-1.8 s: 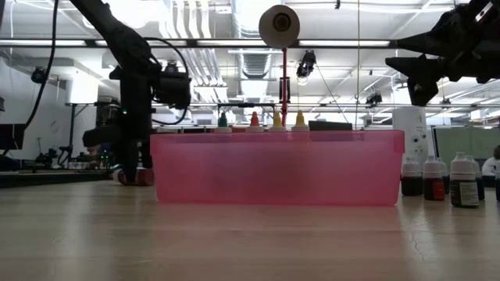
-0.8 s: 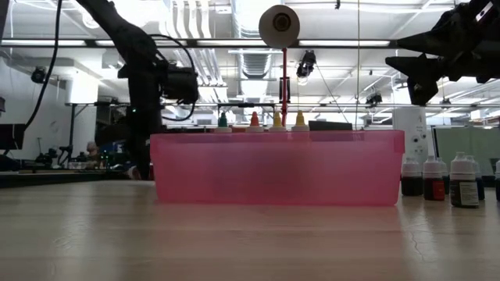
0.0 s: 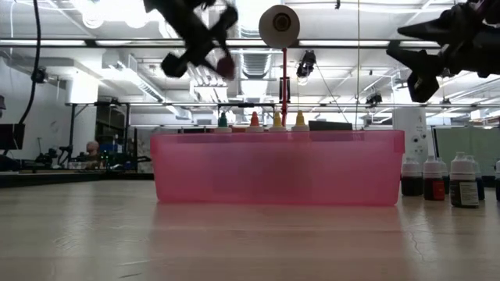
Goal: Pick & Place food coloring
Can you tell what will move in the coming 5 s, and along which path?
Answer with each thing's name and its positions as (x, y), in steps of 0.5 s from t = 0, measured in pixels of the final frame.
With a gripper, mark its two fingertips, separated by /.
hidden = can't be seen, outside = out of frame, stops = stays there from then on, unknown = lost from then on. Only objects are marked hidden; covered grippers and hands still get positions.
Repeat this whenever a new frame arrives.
red-capped food coloring bottle: (225, 66) (241, 28) (253, 1) hidden hidden hidden hidden hidden hidden hidden hidden
robot's left gripper: (225, 79)/(234, 71) (245, 15)/(251, 1) outside outside outside outside outside outside outside stops
robot's right gripper: (395, 33)/(386, 49) outside/(387, 10) outside outside outside outside outside outside outside outside outside

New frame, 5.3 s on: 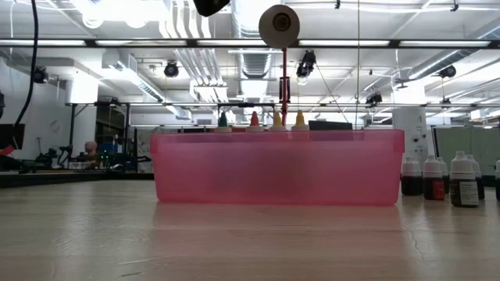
red-capped food coloring bottle: hidden hidden hidden (335, 59) (348, 88) (345, 89) (340, 92) (337, 98) (333, 120) (333, 136) (332, 146)
robot's left gripper: outside outside outside outside outside (243, 6)/outside (236, 4)/(236, 3) (220, 8)/(220, 8) (201, 3)/(201, 3) stops
robot's right gripper: outside outside outside (343, 39)/(341, 48) (355, 66)/(354, 72) (351, 68)/(350, 74) (346, 70)/(345, 76) (341, 70)/(340, 76) (337, 100)/(336, 105) (337, 113)/(336, 116) (334, 125)/(334, 127)

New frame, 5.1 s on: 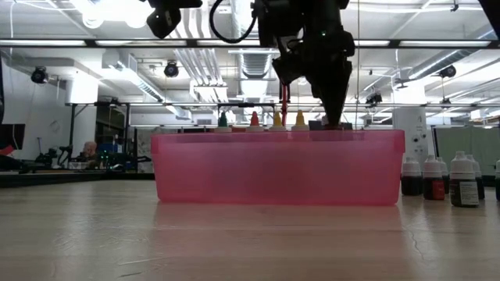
robot's right gripper: (333, 125)/(333, 127) (343, 130)/(342, 132) (335, 134)/(335, 135) (333, 135)/(333, 137) (334, 135)/(334, 137) (335, 105)/(334, 112) (326, 66)/(325, 73) (333, 47)/(333, 47) (335, 48)/(335, 48) (342, 37)/(342, 37) (368, 29)/(368, 29)

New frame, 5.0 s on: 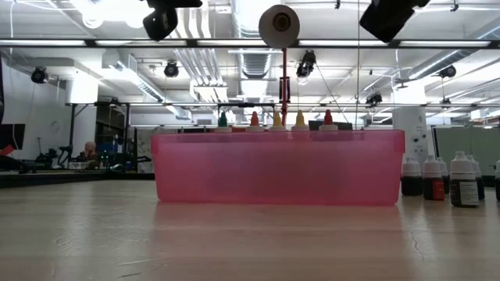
robot's left gripper: (200, 3)/(200, 3) (201, 2)/(201, 2) outside outside outside outside outside outside stops
robot's right gripper: (368, 29)/(368, 29) (375, 36)/(375, 36) (358, 20)/(358, 20) (357, 21)/(357, 21) (352, 14)/(352, 14) (350, 22)/(350, 22) (352, 27)/(352, 27) (353, 26)/(353, 26) (369, 15)/(369, 15) outside (416, 52)/(416, 52)

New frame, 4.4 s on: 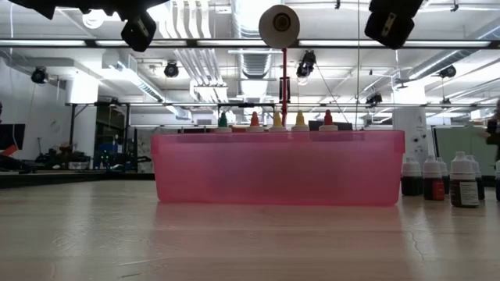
robot's right gripper: (371, 7)/(371, 7) (401, 33)/(401, 33) (432, 90)/(432, 90) (442, 109)/(431, 115) (465, 119)/(441, 126) (450, 148)/(430, 152) (447, 153)/(428, 156) (441, 176)/(423, 177) (444, 180)/(428, 181) (443, 183)/(432, 182) (445, 180)/(436, 181)

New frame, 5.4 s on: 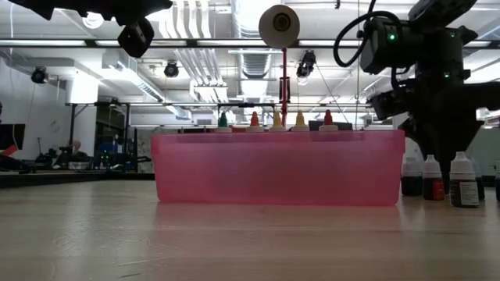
small dark dropper bottle with white cap: (441, 176) (442, 176) (432, 162) (419, 137) (389, 97) (327, 76) (275, 109) (277, 160) (271, 158) (279, 101) (280, 98)
robot's right gripper: (444, 179)/(436, 179) (446, 181)/(442, 182) (448, 180)/(444, 181) (425, 141)/(422, 143) (396, 93)/(393, 97) (331, 79)/(328, 84) (281, 115)/(278, 118) (280, 162)/(277, 164) (274, 158)/(272, 159) (286, 106)/(282, 109) (288, 102)/(279, 104)

